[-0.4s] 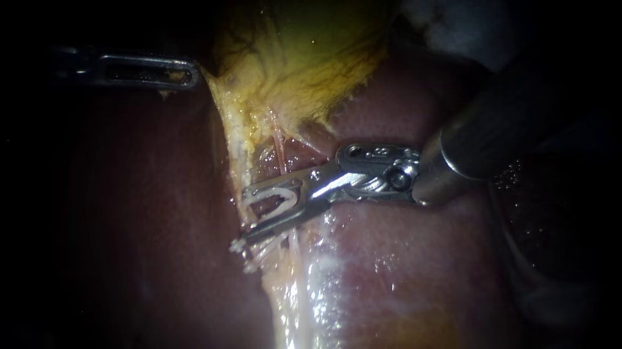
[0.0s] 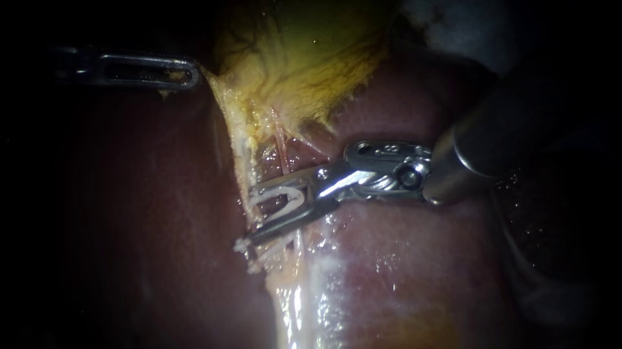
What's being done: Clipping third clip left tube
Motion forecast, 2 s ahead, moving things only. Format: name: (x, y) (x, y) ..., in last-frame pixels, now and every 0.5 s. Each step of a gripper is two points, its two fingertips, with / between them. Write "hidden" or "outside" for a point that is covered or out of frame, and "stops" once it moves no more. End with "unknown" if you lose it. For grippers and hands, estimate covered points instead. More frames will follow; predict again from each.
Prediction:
white surgical clip: (277, 207) (302, 199) (288, 201) (269, 191) (250, 182)
pale yellow tissue tube: (246, 184) (258, 184) stops
right gripper: (252, 190)/(246, 241) (273, 187)/(278, 233) (265, 189)/(263, 232) (242, 182)/(245, 217) (219, 175)/(226, 202)

